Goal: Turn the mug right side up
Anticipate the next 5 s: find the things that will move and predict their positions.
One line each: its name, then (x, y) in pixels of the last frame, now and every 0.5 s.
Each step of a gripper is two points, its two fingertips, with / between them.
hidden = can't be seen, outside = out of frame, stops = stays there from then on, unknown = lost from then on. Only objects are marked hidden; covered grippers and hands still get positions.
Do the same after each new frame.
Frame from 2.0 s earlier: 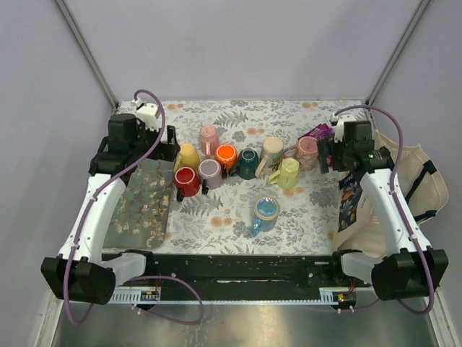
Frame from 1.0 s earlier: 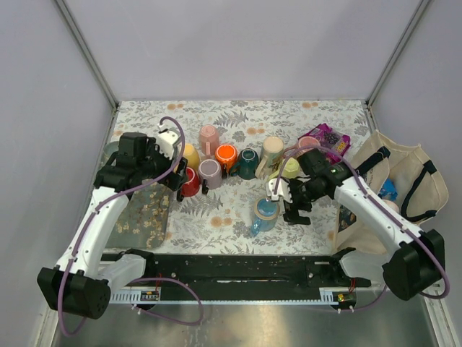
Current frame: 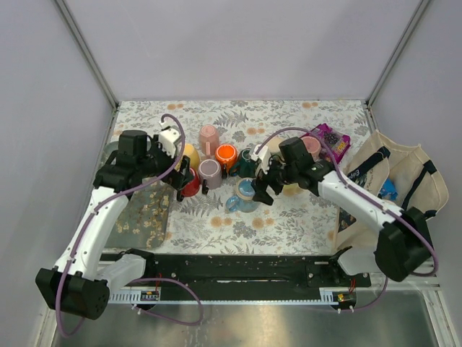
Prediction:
blue mug with yellow interior: (245, 196) (246, 196) (246, 195) (242, 196) (237, 197) (240, 182) (244, 156) (247, 138) (246, 142) (243, 143) (238, 145)
robot's left gripper: (176, 162)/(194, 177) (224, 183)/(232, 202) (230, 189)/(236, 200) (229, 196)/(231, 200) (225, 202)/(226, 205) (229, 183)/(231, 185) (234, 152)/(236, 150) (236, 144)/(236, 141) (234, 147)/(234, 144) (233, 149)/(233, 146) (229, 154)/(229, 149)
robot's right gripper: (253, 199)/(261, 178) (270, 173)/(286, 154) (272, 176)/(290, 158) (272, 182)/(288, 165) (273, 190)/(285, 170) (273, 204)/(279, 180) (258, 184)/(265, 160) (250, 165)/(258, 142) (258, 171)/(264, 143) (252, 154)/(256, 140) (251, 139)/(251, 138)

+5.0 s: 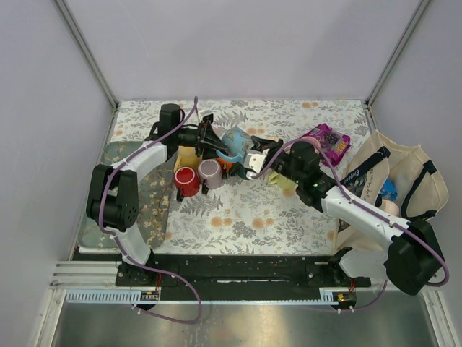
blue mug with yellow interior: (238, 145) (246, 169) (257, 195) (260, 205) (258, 206) stops
robot's left gripper: (229, 154)/(229, 149) (210, 145)/(217, 140) (182, 151)/(197, 159) (171, 161)/(191, 173) (178, 167)/(196, 178) (176, 164)/(195, 180) (145, 162)/(165, 181) (177, 152)/(192, 176) (216, 185)/(221, 209) (213, 188)/(217, 212) (221, 201)/(223, 226)
robot's right gripper: (251, 139)/(251, 138) (262, 174)/(262, 174) (265, 191)/(265, 190) (263, 192)/(263, 192) (261, 198)/(262, 191) (248, 163)/(251, 137) (271, 154)/(264, 126) (284, 157)/(280, 128) (264, 132)/(282, 112) (303, 26)/(329, 34) outside/(360, 11)

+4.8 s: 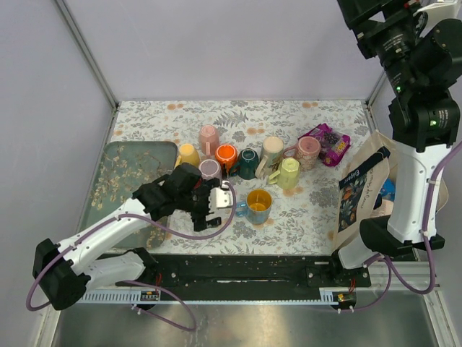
blue mug with yellow interior: (256, 206) (256, 206) (256, 206) (256, 206) (262, 211) (247, 168) (170, 140) (140, 142) (130, 145) (122, 144) (119, 146)
robot's left gripper: (217, 200)/(218, 225) (222, 203)/(223, 228) (232, 198)/(235, 223) (242, 198)/(247, 219) (251, 210)/(252, 214) (234, 181)/(235, 185) (158, 139)/(163, 141) (129, 160)/(133, 160) (124, 152)/(129, 152) (120, 155)/(124, 156) (114, 155)/(118, 156)
robot's right gripper: outside/(353, 16) outside/(357, 16) (305, 94)/(323, 106) (309, 140)/(333, 139) (310, 154)/(334, 148) (312, 155)/(337, 147) (303, 149)/(327, 144) (305, 147)/(328, 140) (304, 147)/(326, 136) (301, 153)/(322, 141) (301, 158)/(322, 146)

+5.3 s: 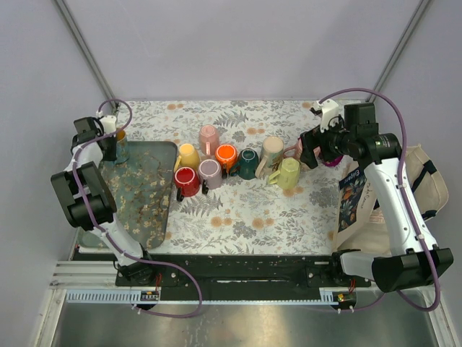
red mug with black handle: (186, 182) (186, 182) (186, 182) (186, 182) (186, 182) (186, 182) (186, 184) (190, 180) (205, 147) (215, 146) (226, 145)
robot's left gripper: (110, 156)/(114, 156) (104, 159)/(112, 160) (98, 140)/(124, 148) (140, 141)/(167, 155) (162, 173)/(183, 187) (171, 190)/(185, 197) (178, 193)/(185, 196) (177, 201)/(179, 202) (202, 147)/(204, 148) (220, 154)/(220, 154) (226, 152)/(226, 150)
robot's right gripper: (301, 159)/(322, 146) (301, 163)/(322, 150) (300, 162)/(321, 150) (283, 163)/(301, 146) (269, 172)/(287, 158) (263, 175)/(280, 163) (267, 169)/(284, 162) (267, 170)/(284, 164) (264, 163)/(278, 147) (254, 148)/(263, 127) (239, 154)/(243, 137)

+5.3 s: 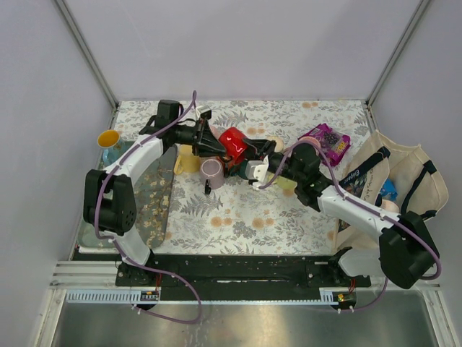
red mug with black handle: (233, 145) (242, 162) (258, 188) (262, 203) (253, 208) (252, 209) (251, 209) (251, 209) (251, 209) (252, 207) (242, 173)
robot's left gripper: (226, 153)/(227, 151) (222, 157)/(223, 143) (200, 150)/(211, 143) (170, 151)/(191, 155) (170, 159)/(189, 171) (182, 170)/(195, 188) (187, 172)/(196, 192) (211, 185)/(212, 205) (233, 195)/(233, 213) (239, 210)/(239, 215) (229, 190)/(229, 193)
robot's right gripper: (240, 146)/(241, 140) (245, 147)/(245, 147) (258, 175)/(258, 175) (261, 190)/(261, 190) (252, 196)/(252, 196) (251, 197)/(251, 195) (250, 199)/(248, 194) (273, 151)/(281, 137) (283, 153)/(295, 141) (284, 152)/(296, 141) (288, 150)/(301, 139)

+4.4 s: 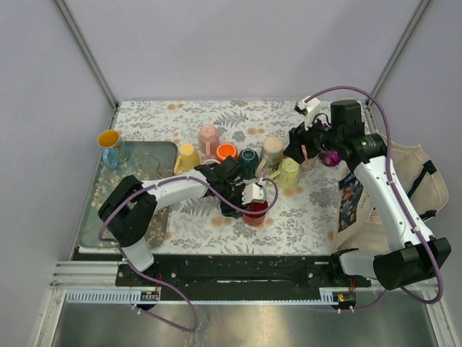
red mug with black handle: (253, 211) (244, 178) (191, 142) (150, 140) (143, 148) (143, 148) (141, 147) hidden hidden hidden hidden
robot's left gripper: (239, 209)/(239, 217) (230, 198)/(230, 201) (173, 143)/(176, 145) (142, 155)/(146, 156) (140, 164)/(143, 164) (141, 162)/(144, 162) (138, 161)/(141, 161) (133, 162)/(144, 161) (119, 142)/(138, 139) (151, 137)/(175, 138) (165, 158)/(187, 163)
robot's right gripper: (284, 152)/(296, 141) (287, 150)/(300, 139) (288, 149)/(302, 140) (287, 148)/(301, 140) (287, 150)/(301, 141) (290, 156)/(304, 148) (291, 161)/(305, 152) (290, 163)/(305, 154) (290, 168)/(303, 160) (289, 170)/(304, 161) (285, 165)/(300, 156)

